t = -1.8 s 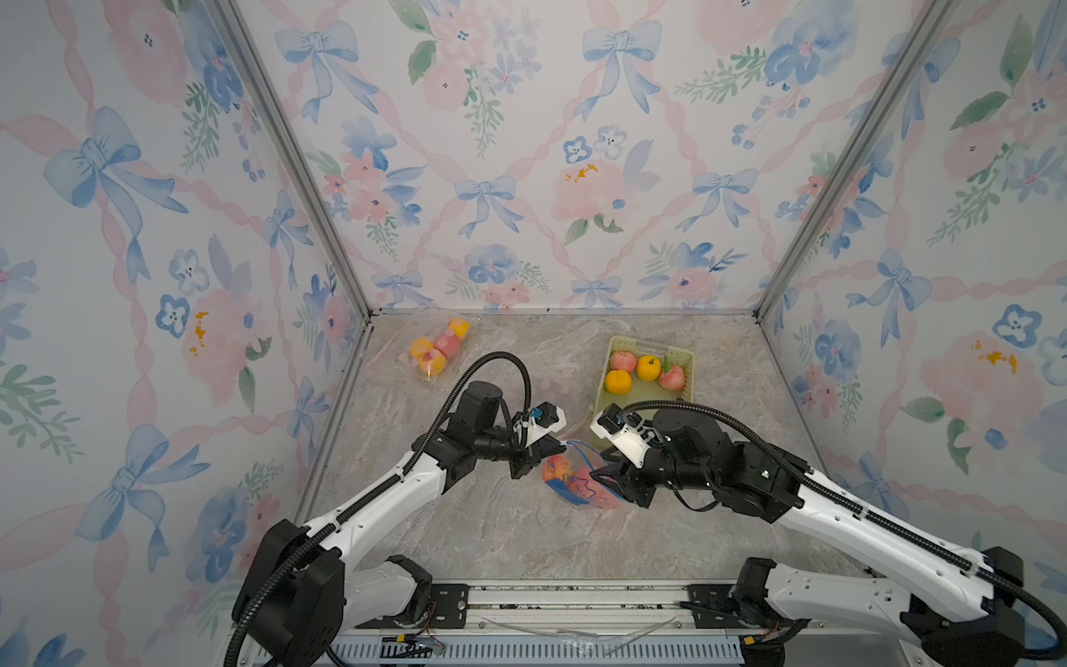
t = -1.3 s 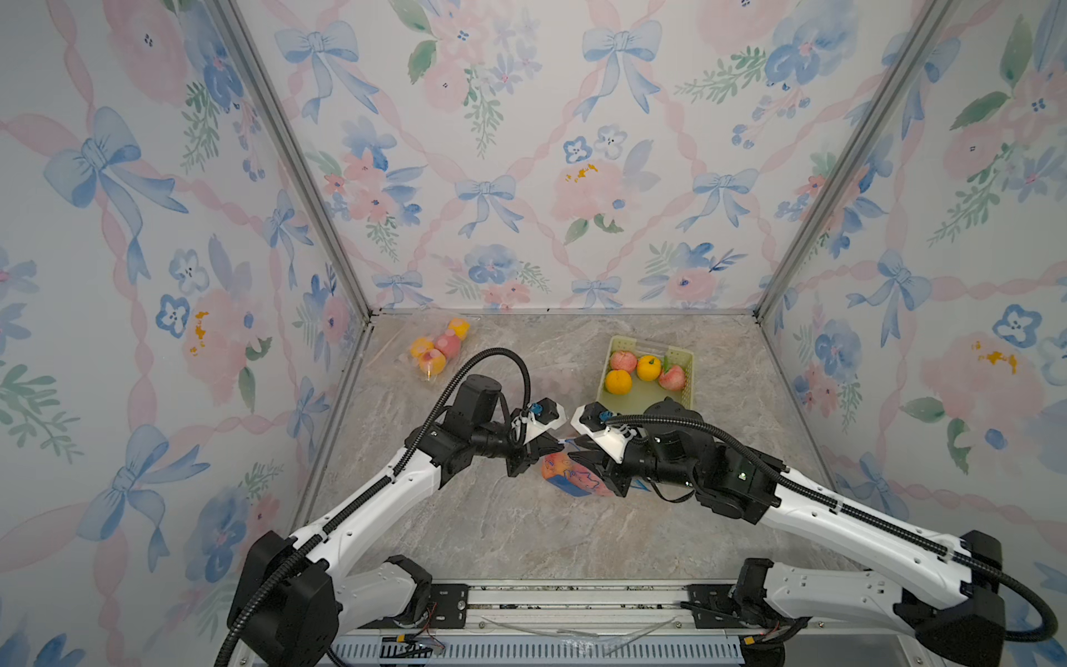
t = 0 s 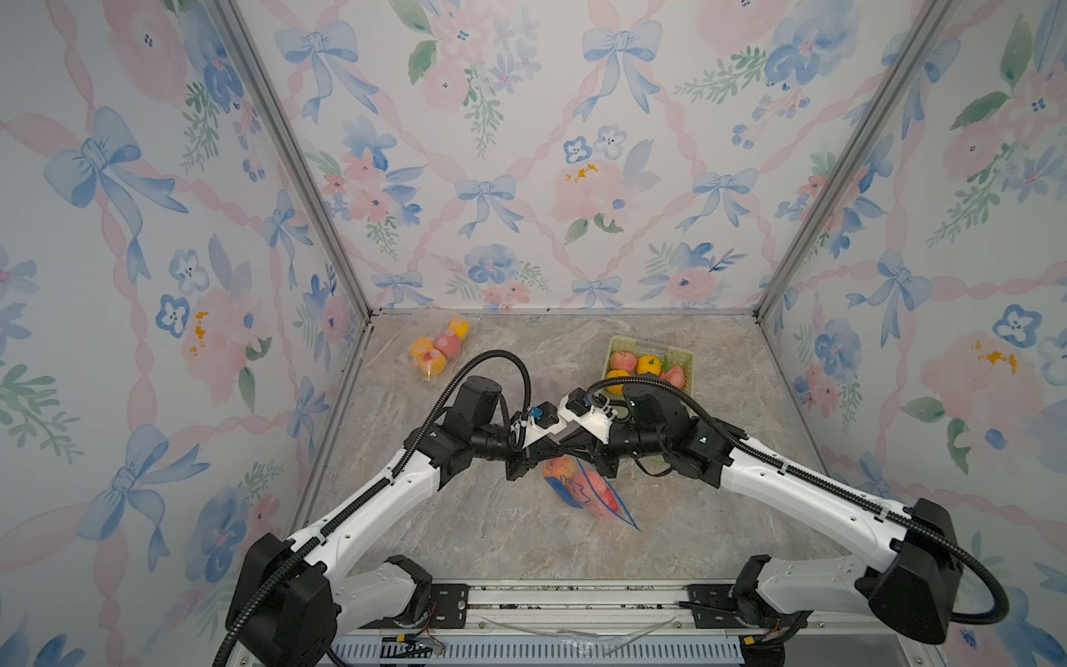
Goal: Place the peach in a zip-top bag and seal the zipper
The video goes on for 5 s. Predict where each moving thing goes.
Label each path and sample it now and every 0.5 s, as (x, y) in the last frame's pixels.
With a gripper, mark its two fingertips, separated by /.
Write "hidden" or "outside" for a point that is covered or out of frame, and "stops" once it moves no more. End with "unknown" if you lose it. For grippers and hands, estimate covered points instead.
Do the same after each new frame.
blue-zip bag with peaches: (585, 484) (587, 480) (590, 474) (588, 463) (578, 446) (565, 436) (569, 444) (580, 459) (582, 463) (588, 461) (537, 425)
robot's left gripper: (563, 453)/(563, 454) (563, 446)/(563, 447) (558, 437)/(558, 439) (549, 424)/(550, 425) (533, 405)/(534, 405) (511, 394)/(512, 394) (506, 385)/(523, 396) (557, 396)/(568, 431) (576, 406)/(576, 440) (585, 435)/(585, 438) (556, 400)/(556, 401)
robot's right gripper: (560, 448)/(561, 444) (564, 444)/(565, 440) (572, 443)/(574, 440) (588, 445)/(589, 442) (603, 446)/(605, 443) (606, 445)/(608, 442) (607, 452)/(608, 449) (606, 458)/(607, 455) (606, 460)/(607, 457) (605, 459)/(606, 456) (612, 447)/(627, 429)

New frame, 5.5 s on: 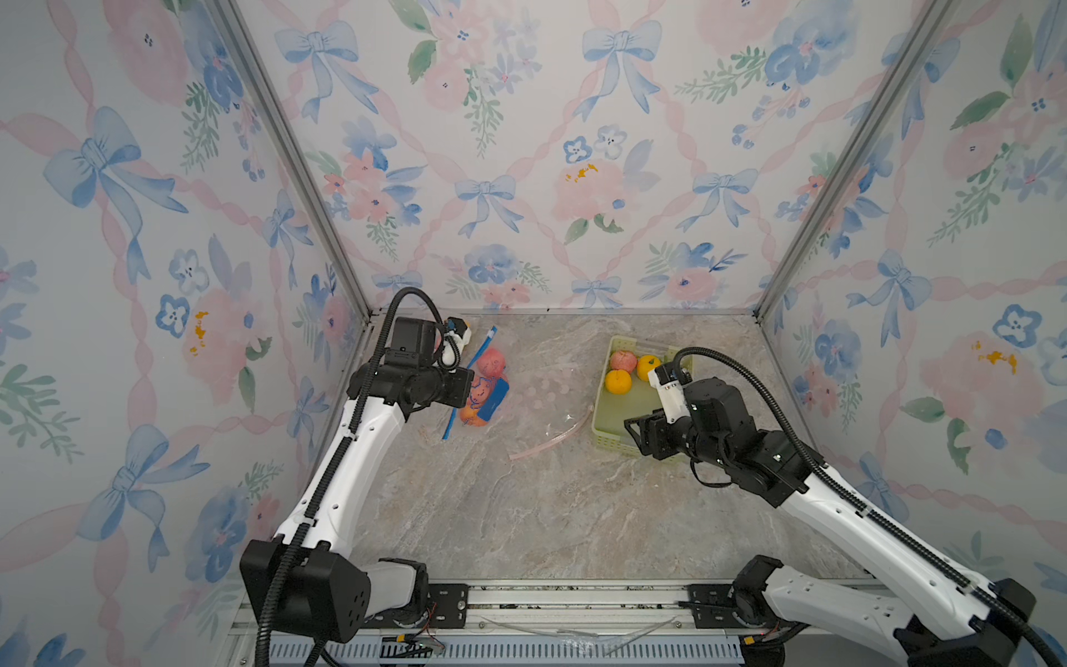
blue-zip bag with peaches: (478, 385) (445, 414) (445, 412) (446, 405) stops
robot's left gripper: (468, 383)/(469, 384) (439, 408)/(440, 408) (438, 406)/(439, 406) (434, 393)/(449, 394) (406, 366)/(445, 365) (503, 419)/(533, 436) (536, 443)/(561, 463) (557, 426)/(577, 441) (562, 426)/(563, 426) (560, 416)/(561, 416) (558, 440)/(559, 441)
robot's right gripper: (626, 423)/(652, 414) (625, 432)/(653, 424) (618, 440)/(646, 431) (614, 445)/(642, 437) (619, 445)/(651, 436) (652, 423)/(697, 426) (658, 427)/(703, 434) (657, 429)/(702, 436) (654, 432)/(698, 439) (598, 440)/(633, 442) (582, 423)/(601, 427)

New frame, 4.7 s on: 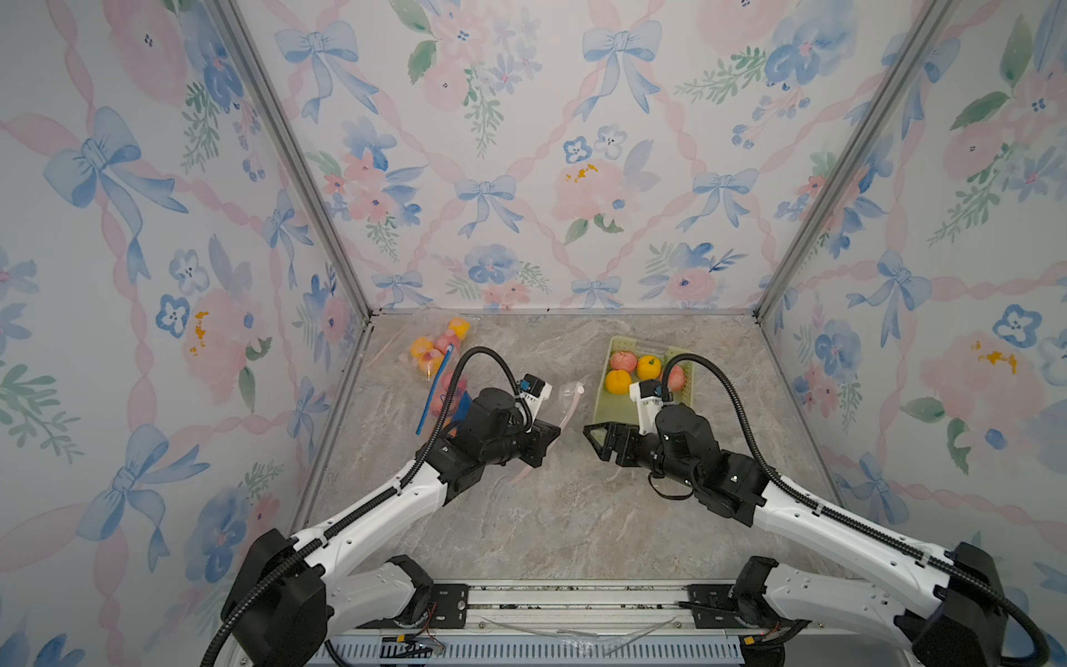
clear pink-zip bag: (545, 424) (550, 429) (555, 435) (562, 441) (569, 447) (575, 451) (575, 449) (575, 447) (574, 444) (561, 438) (550, 430)
robot's left gripper: (558, 432)/(559, 432) (561, 443)/(561, 443) (557, 442)/(563, 445) (546, 467)/(561, 483) (559, 470)/(576, 489) (568, 465)/(574, 470) (568, 461)/(585, 478) (576, 467)/(581, 472) (580, 468)/(581, 469) (566, 447)/(567, 448) (555, 432)/(555, 433)
robot's right gripper: (585, 429)/(612, 432) (572, 425)/(589, 429) (563, 419)/(565, 419) (580, 423)/(582, 423) (585, 425)/(588, 425) (587, 426)/(590, 427) (588, 426)/(591, 427) (589, 426)/(592, 427) (590, 426)/(593, 426) (578, 430)/(590, 431) (564, 462)/(570, 461)

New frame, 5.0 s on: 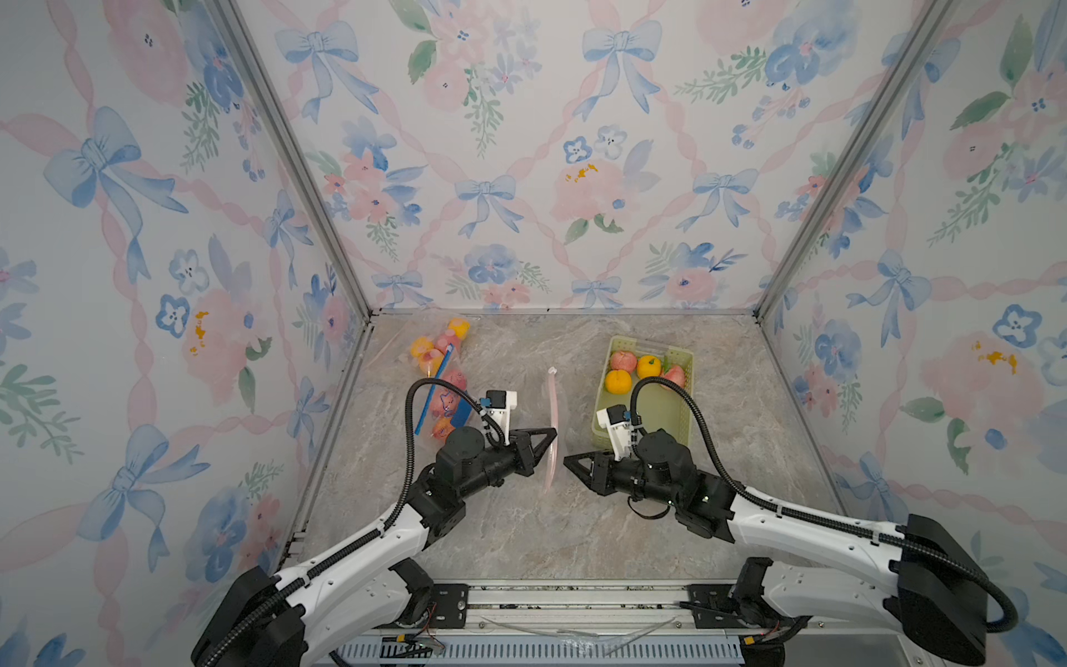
clear pink-zip bag: (550, 430) (547, 432) (546, 432) (545, 432) (544, 433) (542, 433) (537, 432) (552, 428) (571, 428) (582, 429) (581, 429)
robot's left gripper: (555, 432)/(555, 433) (552, 431)/(552, 431) (551, 430)/(552, 430) (551, 430)/(552, 430) (550, 430)/(551, 430) (548, 428)/(549, 428) (542, 433)/(543, 433) (539, 433)/(540, 433) (529, 434)/(547, 436) (551, 418)/(583, 426) (557, 420)/(581, 426)
robot's right gripper: (564, 462)/(570, 461) (553, 461)/(558, 460) (553, 459)/(557, 458) (550, 459)/(554, 458) (544, 459)/(548, 459) (539, 454)/(543, 454) (549, 454)/(549, 454) (575, 445)/(575, 445) (584, 451)/(585, 451) stops

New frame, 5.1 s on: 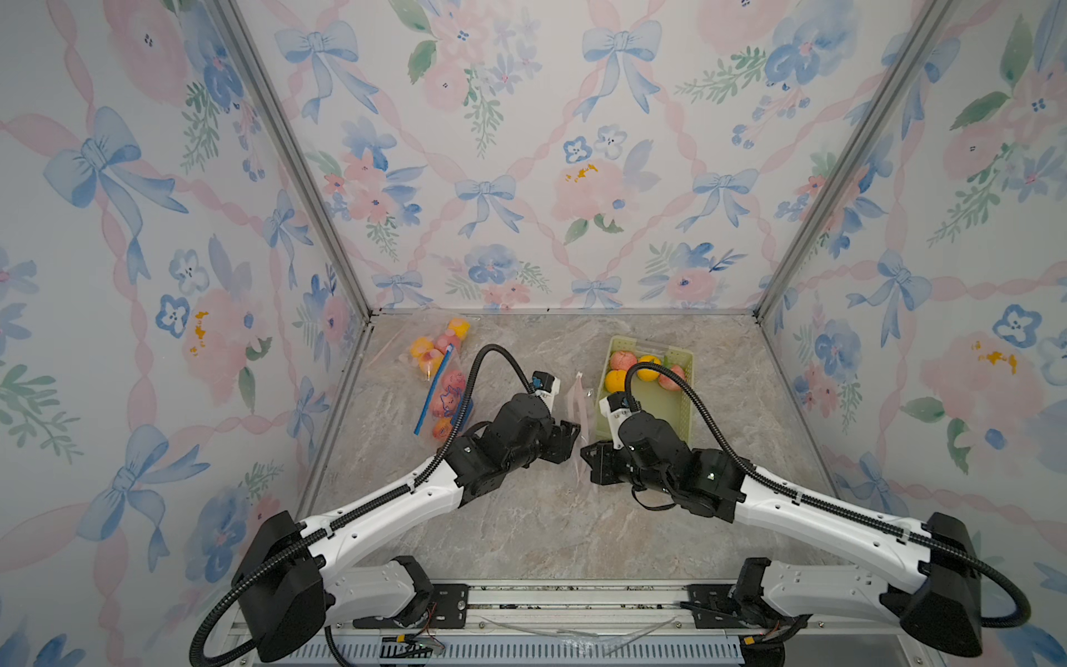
clear pink-zip bag: (580, 429) (575, 429) (568, 422) (555, 419) (554, 422) (554, 427) (539, 425) (533, 429) (548, 429) (546, 424) (535, 417)
robot's left gripper: (555, 422)/(580, 428) (555, 429)/(581, 436) (553, 417)/(554, 417) (549, 422)/(550, 422) (552, 428)/(554, 429) (553, 428)/(554, 428) (527, 412)/(529, 413) (507, 404)/(508, 405) (526, 420)/(527, 420) (531, 416)/(532, 417) (520, 408)/(521, 409)
robot's right gripper: (581, 453)/(582, 453) (581, 452)/(581, 452) (593, 452)/(595, 452) (567, 425)/(593, 427) (552, 416)/(584, 419) (557, 428)/(590, 432) (546, 435)/(573, 436) (551, 441)/(578, 441) (549, 425)/(578, 425) (555, 416)/(589, 420) (555, 411)/(593, 413)

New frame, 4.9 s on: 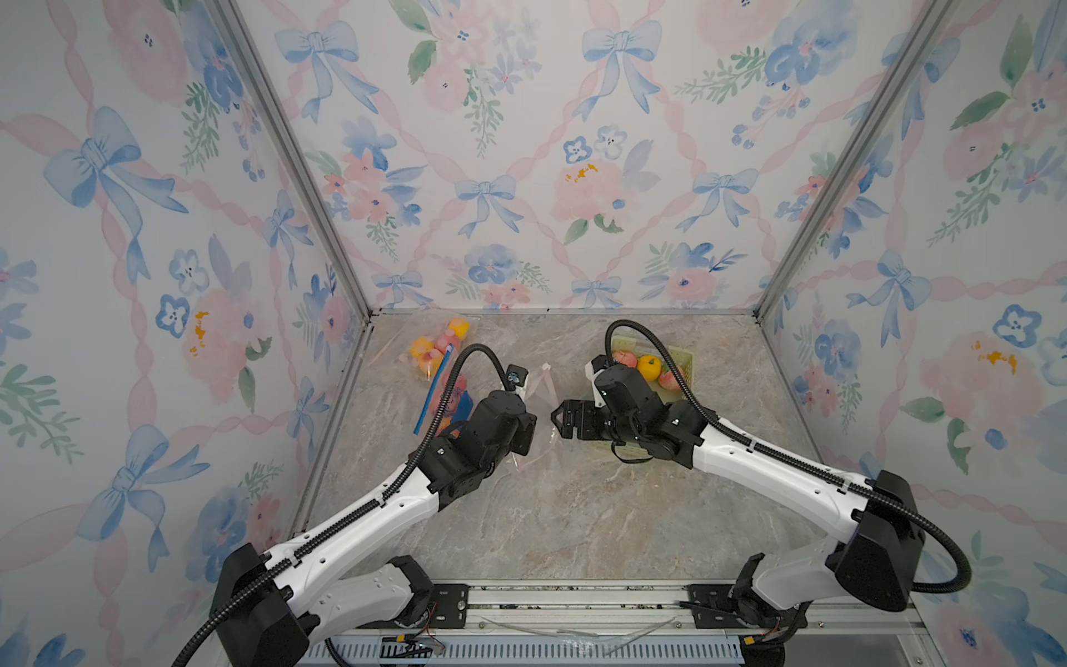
clear pink-zip bag: (537, 417) (530, 419) (543, 421) (552, 422) (555, 423) (556, 423) (557, 422) (554, 422) (551, 423) (550, 424) (558, 424)
yellow-orange peach: hidden (619, 382) (619, 382) (620, 383) (625, 387) (611, 392) (566, 399) (563, 411) (562, 423) (564, 434) (573, 434)
robot's left gripper: (521, 409)/(522, 409) (521, 411)/(522, 411) (534, 414)/(535, 415) (542, 415)/(543, 415) (547, 415)/(548, 416) (550, 417)/(551, 418) (552, 417)/(553, 417) (548, 414)/(548, 415) (553, 408)/(554, 408) (563, 407)/(564, 407) (585, 420)/(586, 420)
robot's right gripper: (553, 415)/(589, 417) (614, 376)/(649, 386) (618, 390)/(649, 399) (608, 376)/(638, 386) (614, 378)/(634, 385) (604, 377)/(626, 381) (552, 394)/(571, 394) (551, 412)/(568, 414) (544, 426)/(564, 425) (541, 429)/(561, 422) (561, 429)/(582, 417)

